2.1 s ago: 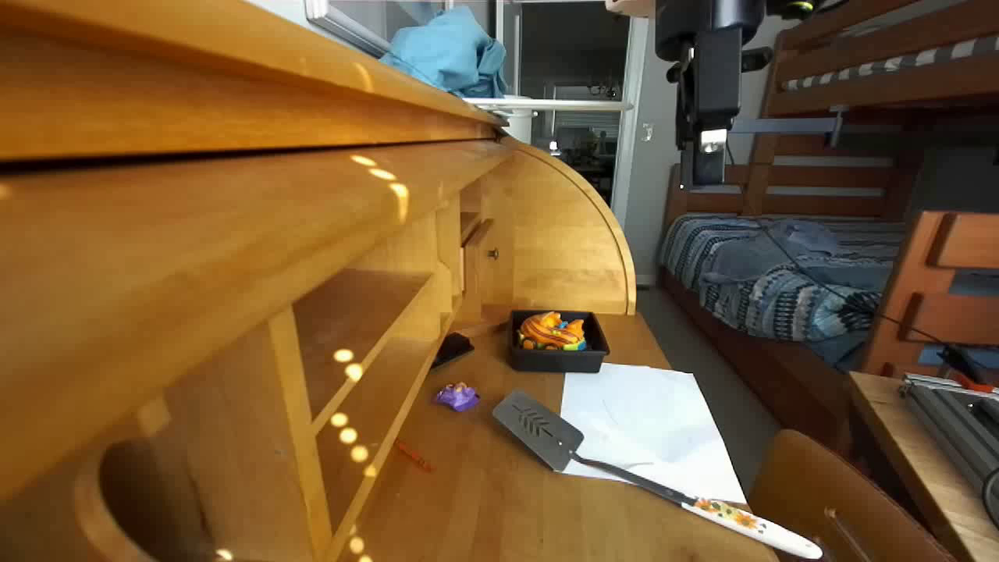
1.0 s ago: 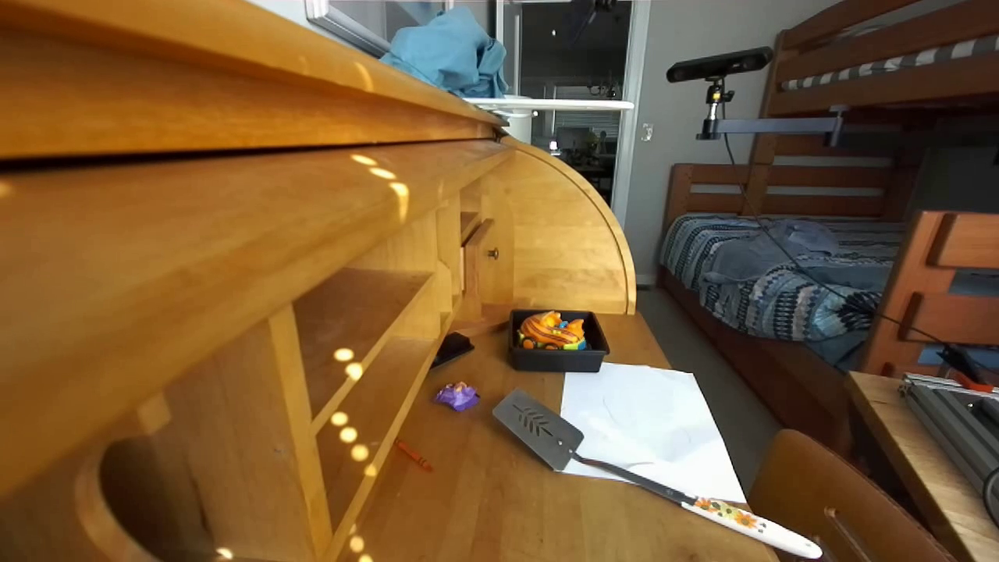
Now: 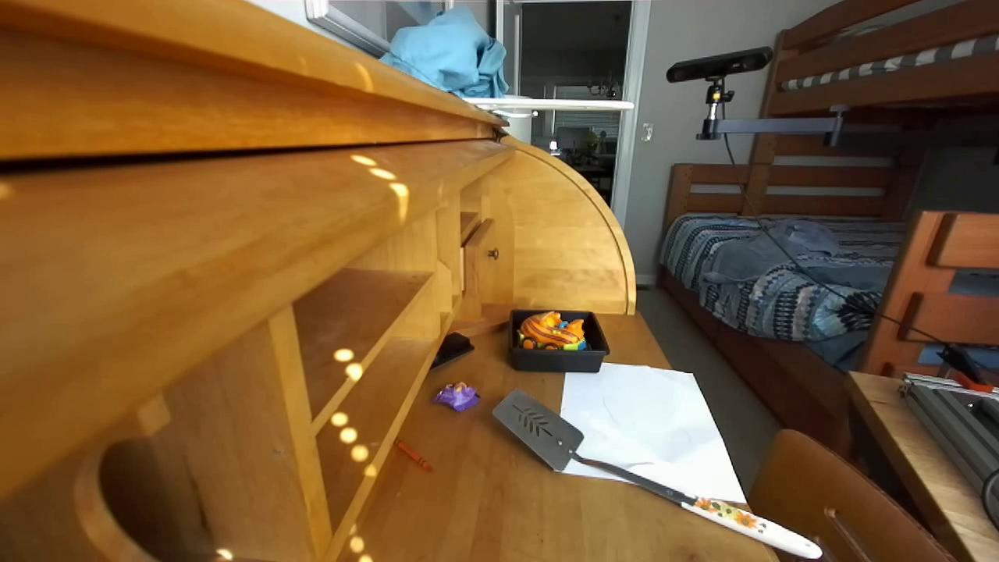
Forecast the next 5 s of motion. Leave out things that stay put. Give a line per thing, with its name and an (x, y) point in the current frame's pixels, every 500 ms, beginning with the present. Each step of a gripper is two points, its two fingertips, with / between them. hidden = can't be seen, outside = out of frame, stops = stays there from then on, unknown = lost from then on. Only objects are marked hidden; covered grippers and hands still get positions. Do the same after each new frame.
light blue cloth: (446, 56) (446, 56) (446, 57) (446, 58) (446, 59) (446, 60) (445, 49) (466, 46) (481, 53) (496, 61) (502, 83)
white plastic hanger: (523, 106) (523, 106) (523, 106) (523, 106) (523, 106) (523, 106) (523, 106) (523, 107) (519, 112) (515, 119) (514, 178)
gripper: outside outside outside (492, 15)/outside (486, 38)/(456, 12) (471, 28)/(465, 23) outside outside outside outside outside

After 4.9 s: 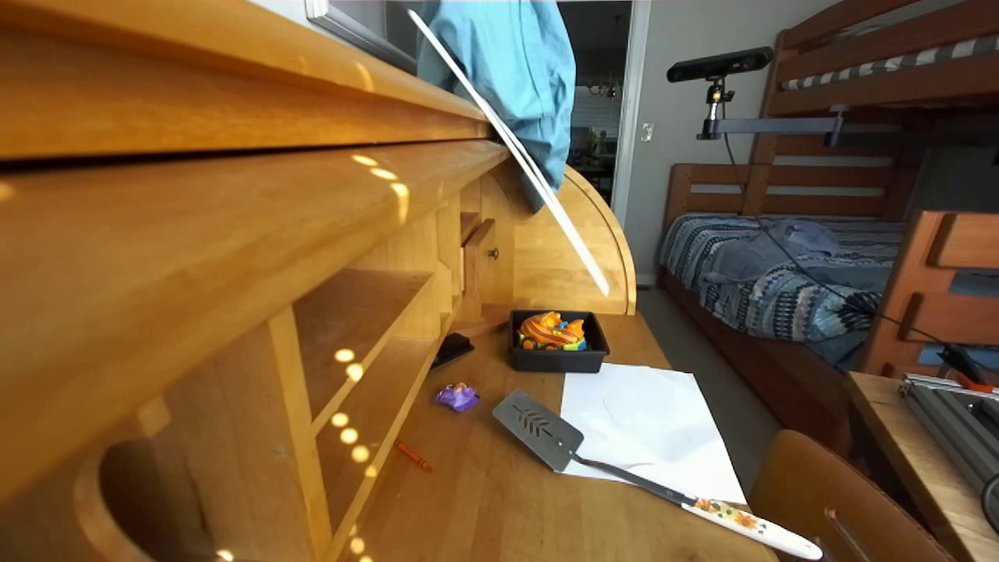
light blue cloth: (504, 75) (500, 110) (539, 211) (539, 267) (539, 323) (543, 358) (546, 374) (552, 382) (565, 399) (567, 399) (597, 368)
white plastic hanger: (509, 144) (527, 264) (517, 297) (502, 387) (487, 477) (485, 489) stops
gripper: outside outside (354, 4)/outside outside (503, 31)/(501, 26) (539, 127)/(536, 124) (550, 142)/(547, 139) (577, 179)/(574, 176) (623, 240)/(619, 239) (623, 250)/(620, 249) (633, 159)/(631, 158)

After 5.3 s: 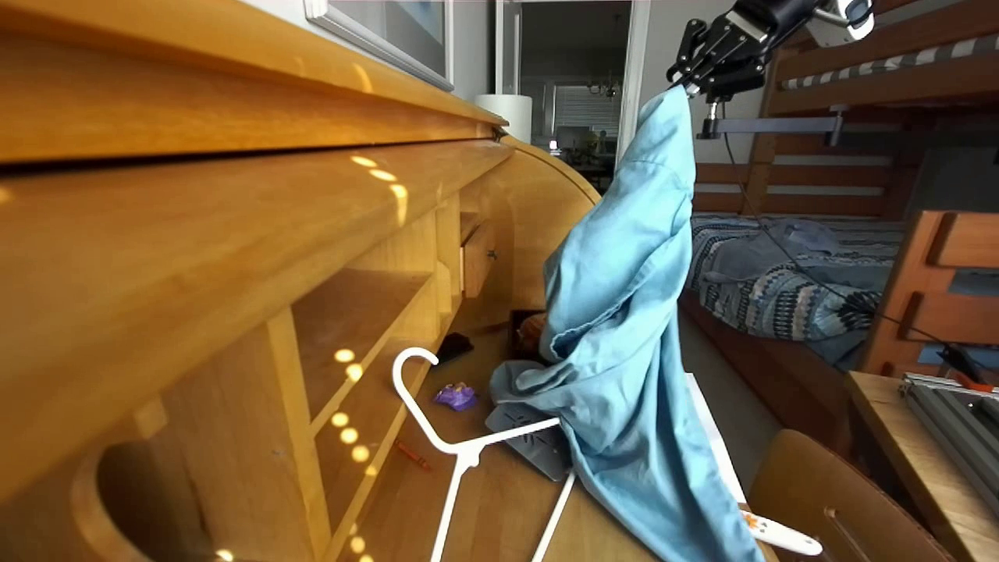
light blue cloth: (632, 347) (641, 371) (647, 393) (641, 401) (636, 410) stops
gripper: (664, 109)/(662, 107) (661, 144)/(659, 142) (622, 172)/(620, 171) (598, 190)/(593, 183) (570, 212)/(544, 180) (637, 255)/(573, 224) (708, 271)/(634, 257) (734, 272)/(662, 269) (717, 257)/(657, 261) (659, 294)/(602, 289) (624, 337)/(564, 321)

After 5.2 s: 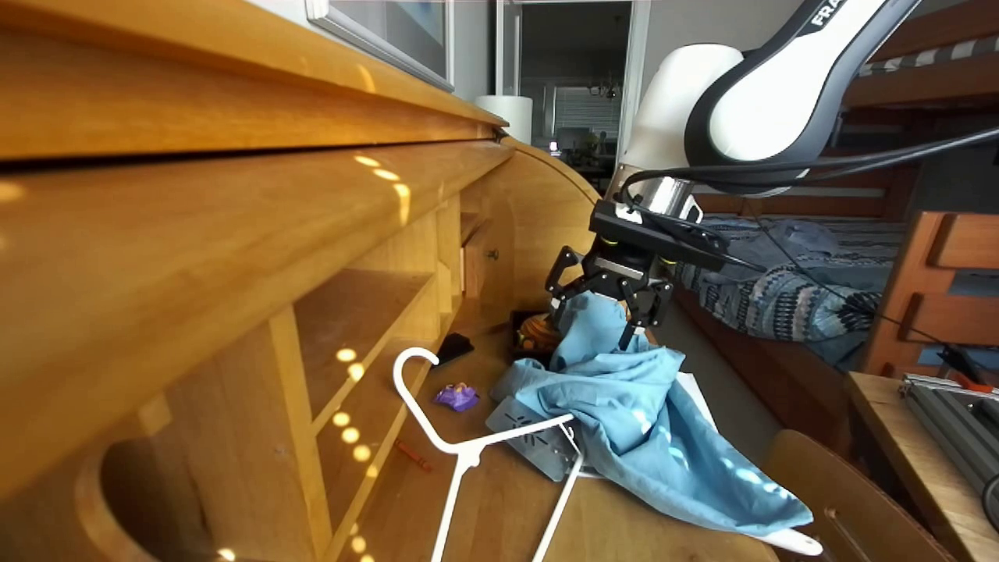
light blue cloth: (632, 415) (632, 415) (632, 415) (632, 417) (632, 417) (637, 410) (640, 403) (640, 397) (640, 392) (637, 388) (633, 385)
gripper: (619, 346)/(557, 325) (618, 351)/(557, 326) (625, 361)/(567, 337) (614, 373)/(583, 361) (597, 366)/(596, 366) (617, 288)/(616, 288) (651, 228)/(650, 227) (666, 217)/(665, 216) (653, 238)/(652, 237) (625, 199)/(624, 198) (572, 179)/(572, 178)

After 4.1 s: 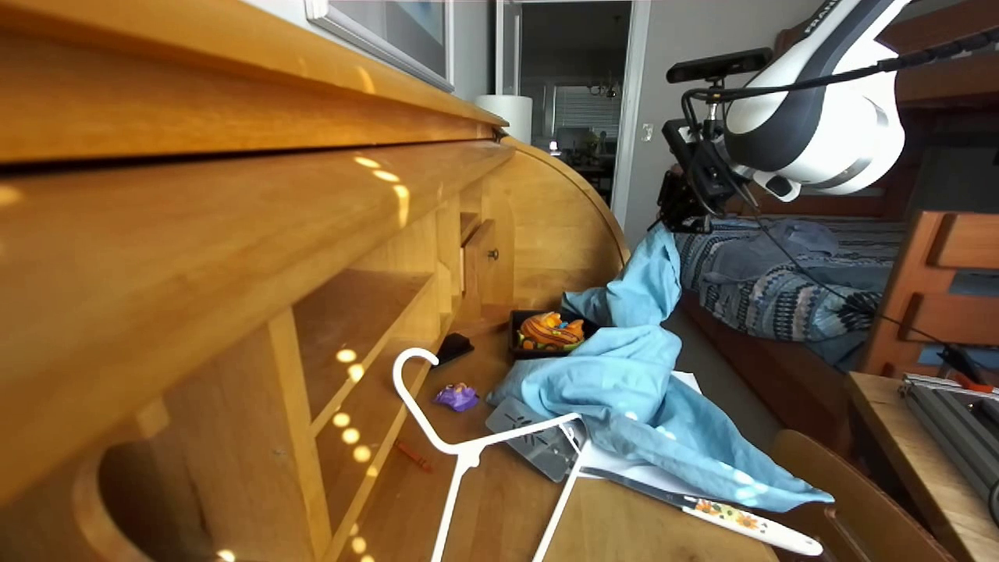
gripper: (651, 232)/(651, 231) (609, 189)/(608, 188) (563, 179)/(562, 178) (539, 191)/(533, 177) (563, 236)/(537, 203) (637, 306)/(582, 275) (664, 321)/(602, 294) (653, 325)/(597, 299) (618, 343)/(584, 325) (599, 343)/(592, 339) (591, 340)/(590, 340)

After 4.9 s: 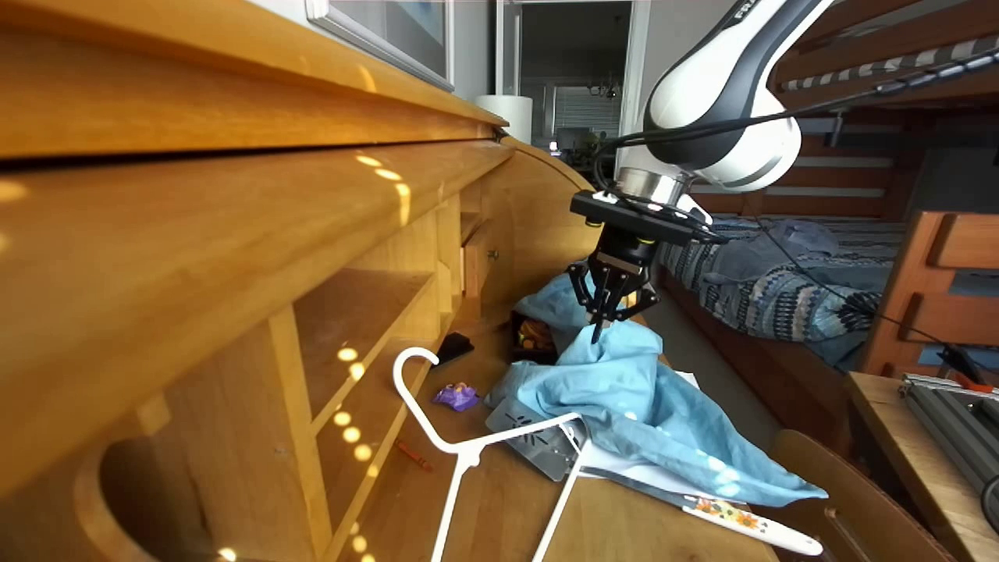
light blue cloth: (627, 393) (611, 401) (595, 409) (586, 413) stops
gripper: (592, 341)/(591, 341) (565, 330)/(564, 329) (517, 300)/(516, 300) (502, 300)/(498, 298) (529, 294)/(485, 270) (600, 270)/(545, 236) (644, 257)/(601, 229) (661, 259)/(617, 247) (615, 245)/(570, 238) (617, 263)/(571, 260) (611, 278)/(569, 278)

